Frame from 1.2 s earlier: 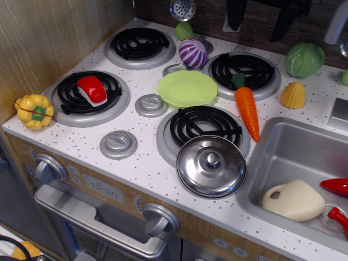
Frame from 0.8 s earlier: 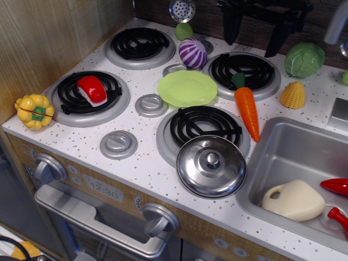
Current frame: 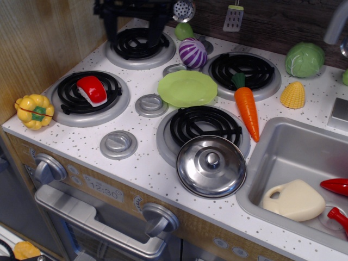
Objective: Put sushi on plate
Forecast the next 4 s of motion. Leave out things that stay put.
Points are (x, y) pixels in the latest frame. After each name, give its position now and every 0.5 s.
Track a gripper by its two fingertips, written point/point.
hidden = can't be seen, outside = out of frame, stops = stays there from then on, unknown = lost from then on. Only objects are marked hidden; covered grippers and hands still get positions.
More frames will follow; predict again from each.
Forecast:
red and white sushi: (92, 91) (92, 91) (93, 90) (96, 89) (98, 90) (119, 80) (156, 69) (192, 70) (194, 73)
black robot gripper: (113, 46)/(152, 47) (81, 70)/(117, 67) (71, 85)/(107, 80) (80, 90)/(115, 86) (83, 91)/(114, 88) (106, 79)/(132, 77) (143, 68)/(168, 66) (175, 70)/(202, 66) (167, 70)/(200, 65)

